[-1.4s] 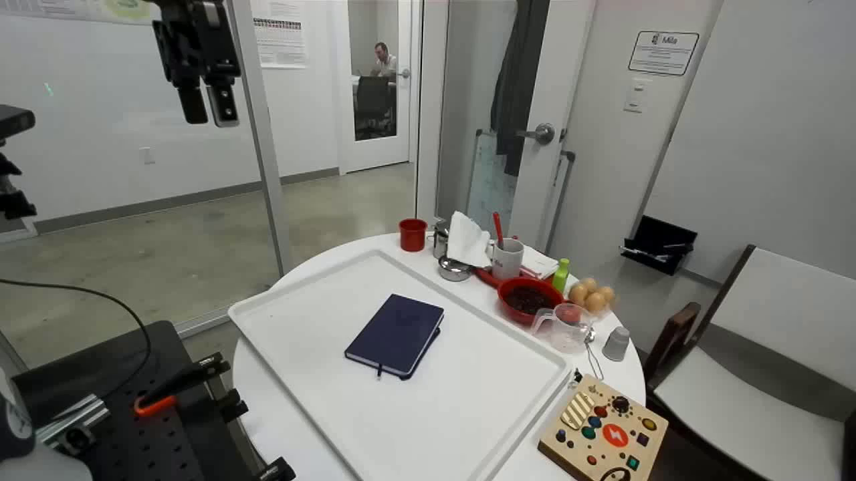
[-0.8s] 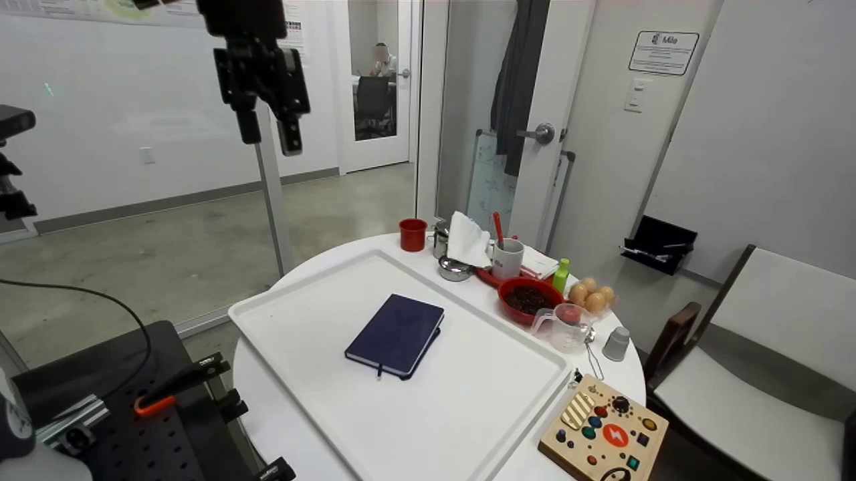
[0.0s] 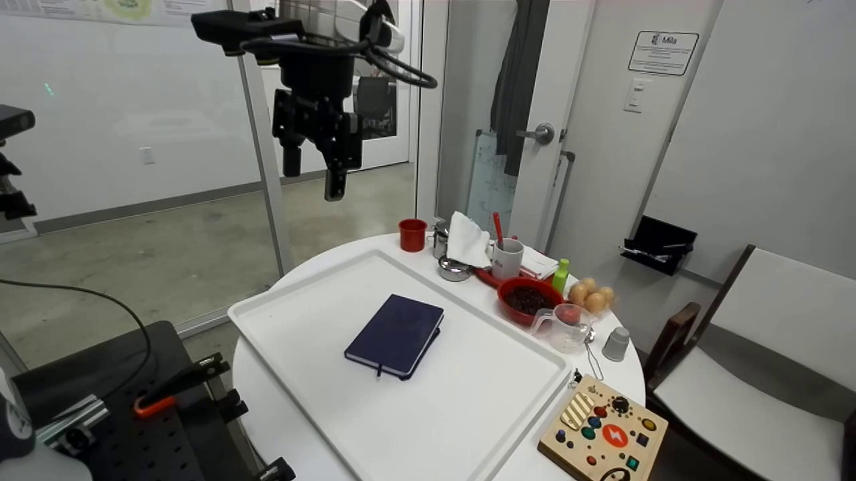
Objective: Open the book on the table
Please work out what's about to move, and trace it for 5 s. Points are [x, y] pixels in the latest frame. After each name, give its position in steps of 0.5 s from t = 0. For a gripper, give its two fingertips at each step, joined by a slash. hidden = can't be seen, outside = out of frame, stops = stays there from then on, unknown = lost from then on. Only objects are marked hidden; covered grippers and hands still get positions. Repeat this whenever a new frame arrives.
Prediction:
gripper: [332, 201]/[293, 179] [369, 226]/[324, 204] [424, 234]/[380, 216] [423, 248]/[384, 224] [412, 265]/[375, 237] [428, 302]/[396, 270] [443, 316]/[417, 282] [451, 331]/[429, 298] [433, 328]/[414, 295] stops

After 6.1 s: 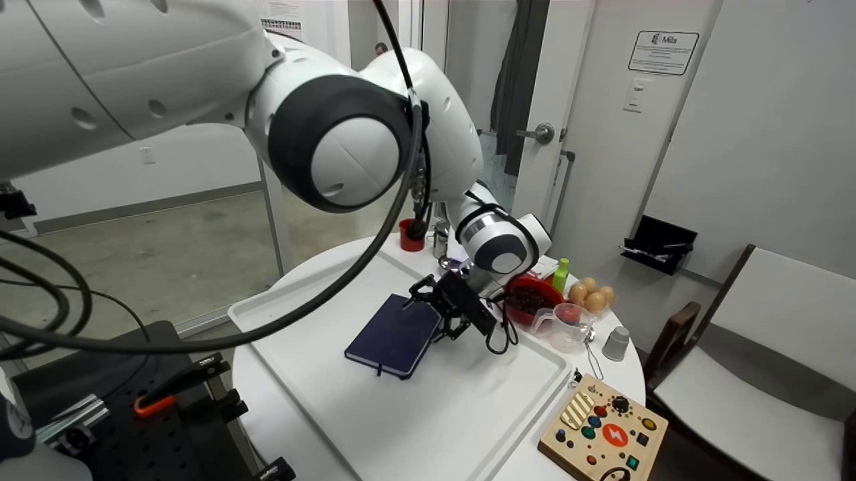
gripper: [428, 340]/[403, 311] [429, 339]/[404, 311] [429, 339]/[404, 311] [430, 337]/[404, 309] [430, 335]/[404, 307] [430, 329]/[404, 302] [429, 323]/[403, 297] [422, 316]/[396, 289] [413, 305]/[386, 279] [401, 291]/[370, 267] [386, 282]/[351, 263]

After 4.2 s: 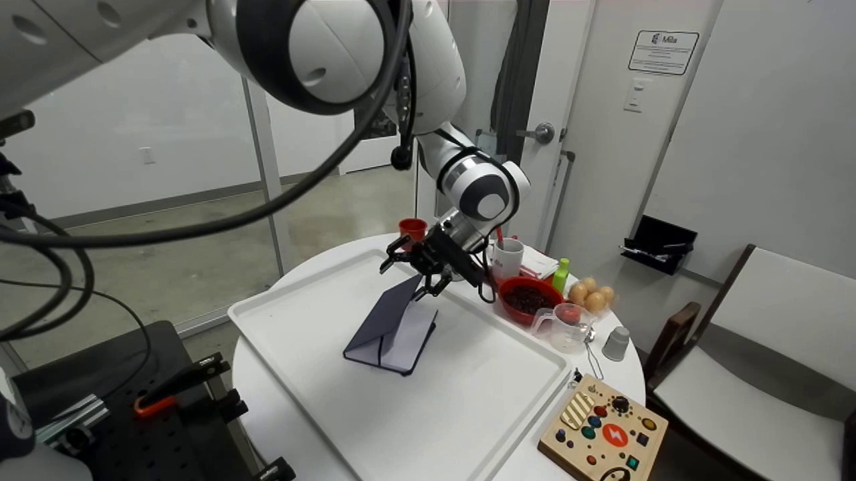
dark blue notebook: [393, 329] [392, 331] [388, 328] [383, 325] [381, 325] [377, 324] [374, 323] [372, 323] stops
gripper: [409, 300]/[380, 274] [396, 285]/[363, 263] [378, 282]/[343, 265] [366, 283]/[328, 271] [357, 292]/[318, 280] [347, 291]/[308, 276] [339, 293]/[300, 276] [336, 304]/[300, 284] stops

